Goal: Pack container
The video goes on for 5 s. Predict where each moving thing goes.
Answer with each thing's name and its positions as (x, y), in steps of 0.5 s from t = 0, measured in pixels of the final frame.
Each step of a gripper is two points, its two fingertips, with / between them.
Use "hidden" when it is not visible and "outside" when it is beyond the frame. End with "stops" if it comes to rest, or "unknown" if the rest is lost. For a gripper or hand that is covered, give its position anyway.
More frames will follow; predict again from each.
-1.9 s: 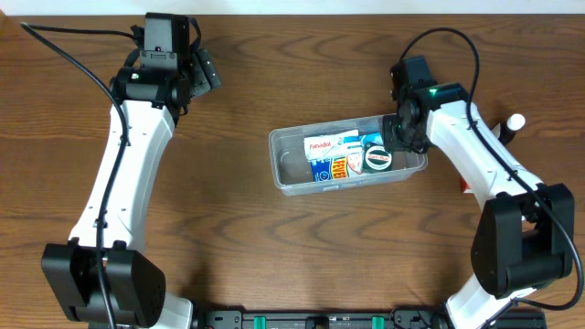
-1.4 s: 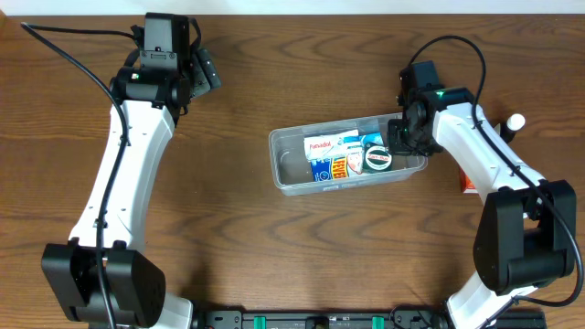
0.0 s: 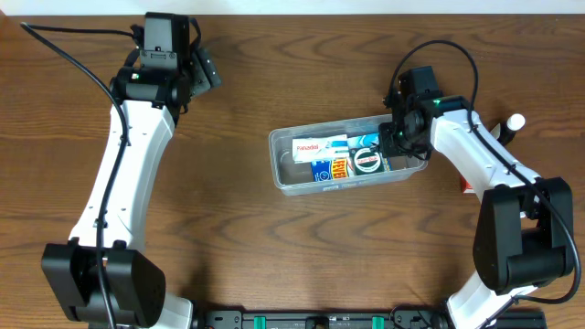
robot's left gripper: (158, 84)/(202, 66) (161, 102)/(205, 85) (207, 127)/(208, 127) (257, 156)/(258, 156) (263, 153)/(264, 152) (271, 151)/(272, 151) stops
robot's right gripper: (380, 146)/(398, 144) (390, 142)/(394, 142) (391, 138)/(391, 138) (394, 138)/(394, 138) (398, 143)/(398, 143) (397, 142)/(397, 142) (398, 145)/(398, 145) (393, 144)/(393, 144) (390, 144)/(390, 144) (384, 147)/(384, 147) (371, 148)/(371, 148)

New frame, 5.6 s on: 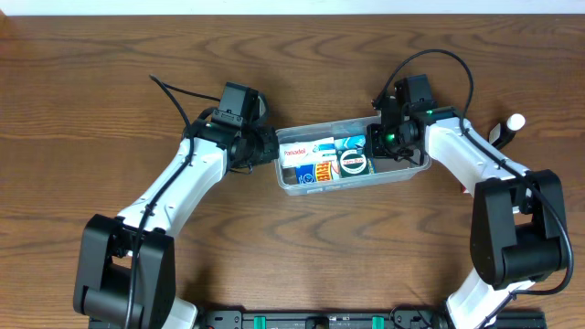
clear plastic container: (353, 155) (356, 155) (356, 155) (354, 156) (343, 158) stops
dark green box with round white label: (353, 162) (360, 162) (361, 162) (355, 164) (342, 167) stops
red medicine box: (478, 173) (478, 173) (478, 173) (478, 173) (478, 173) (478, 173) (478, 173) (478, 173) (478, 173) (469, 173) (458, 157)
robot's left gripper: (273, 151)/(273, 151) (275, 149)/(276, 149) (271, 153)/(271, 153) (262, 158)/(263, 158) (262, 156)/(263, 156) (259, 153)/(259, 153) (214, 147)/(252, 140) (203, 134)/(244, 123) (202, 138)/(243, 127) stops
robot's right gripper: (364, 147)/(364, 147) (355, 138)/(355, 138) (376, 145)/(376, 145) (369, 155)/(369, 155) (361, 155)/(361, 155) (368, 121)/(370, 121) (469, 123)/(523, 131) (476, 156)/(522, 171) (452, 164)/(495, 172) (448, 167)/(478, 171) (449, 169)/(471, 173)

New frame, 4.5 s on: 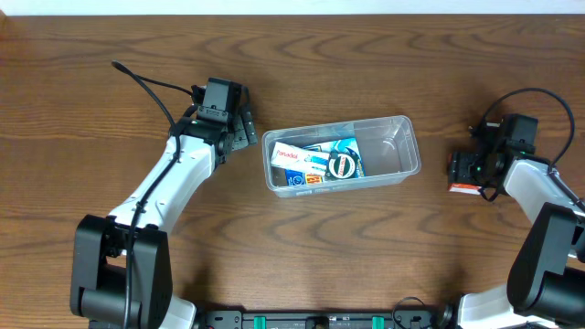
red medicine box: (468, 173) (458, 156) (415, 124) (382, 126) (379, 144) (381, 151) stops
robot's right gripper: (449, 168)/(476, 171) (448, 168)/(470, 173) (409, 99)/(434, 95) (361, 127)/(382, 120) (367, 143)/(388, 136) (370, 144)/(390, 138) (365, 148)/(389, 141) (361, 152)/(393, 144) (359, 147)/(383, 141) (387, 140)/(387, 140) (395, 141)/(395, 141)

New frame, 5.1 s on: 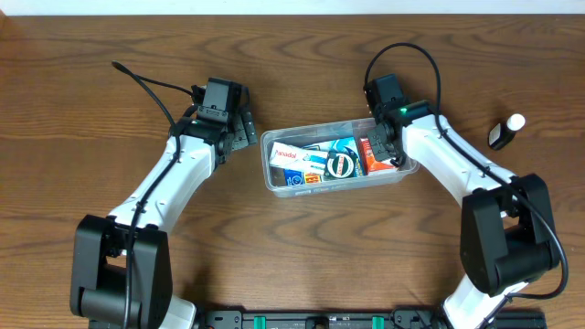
blue fever patch box: (322, 162) (320, 162) (312, 163) stops
red medicine box: (378, 154) (373, 155) (364, 157) stops
robot's left gripper: (202, 139)/(243, 129) (202, 139)/(243, 129) (202, 139)/(243, 129) (202, 139)/(243, 129) (202, 139)/(243, 129) (202, 139)/(243, 129) (202, 139)/(243, 129) (202, 139)/(243, 129) (198, 154)/(240, 145) (205, 168)/(245, 155) (207, 168)/(246, 155)
robot's right gripper: (395, 142)/(395, 142) (387, 145)/(387, 145) (378, 148)/(378, 148) (375, 149)/(375, 149) (373, 146)/(373, 146) (386, 126)/(386, 126) (385, 137)/(385, 137) (381, 146)/(381, 146) (381, 145)/(381, 145) (381, 145)/(381, 145) (375, 148)/(375, 148)

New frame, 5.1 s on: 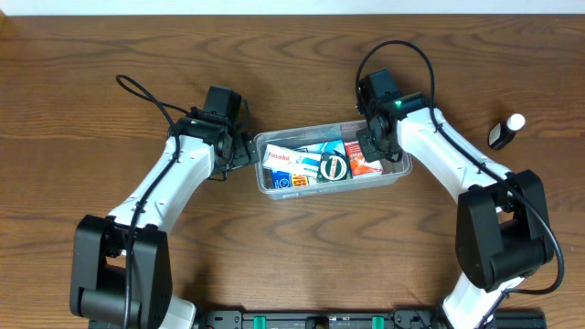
robot's left gripper: (207, 168)/(247, 155) (207, 168)/(247, 155) (207, 169)/(247, 155) (205, 169)/(245, 155) (206, 169)/(246, 155) (207, 167)/(246, 153) (204, 164)/(244, 150) (202, 163)/(242, 151) (190, 162)/(231, 149) stops
robot's right gripper: (379, 146)/(379, 146) (383, 150)/(383, 150) (373, 152)/(373, 152) (369, 152)/(369, 152) (373, 128)/(373, 128) (365, 157)/(365, 157) (360, 156)/(360, 156) (380, 117)/(380, 117) (490, 96)/(535, 106) (526, 108)/(565, 124) (506, 116)/(535, 124)

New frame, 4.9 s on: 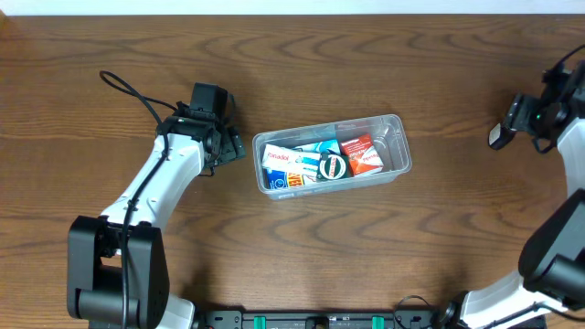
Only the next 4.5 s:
dark bottle with white cap: (505, 132) (505, 132) (505, 132) (503, 130) (495, 121) (429, 99) (409, 112) (390, 126) (387, 134) (388, 138)
robot's right gripper: (508, 112)/(543, 123) (507, 117)/(528, 122) (505, 118)/(522, 122) (506, 118)/(517, 121) (494, 103)/(505, 104) (425, 87)/(437, 84) (398, 102)/(410, 98) (376, 113)/(386, 109) (377, 119)/(387, 116) (377, 121)/(387, 118)

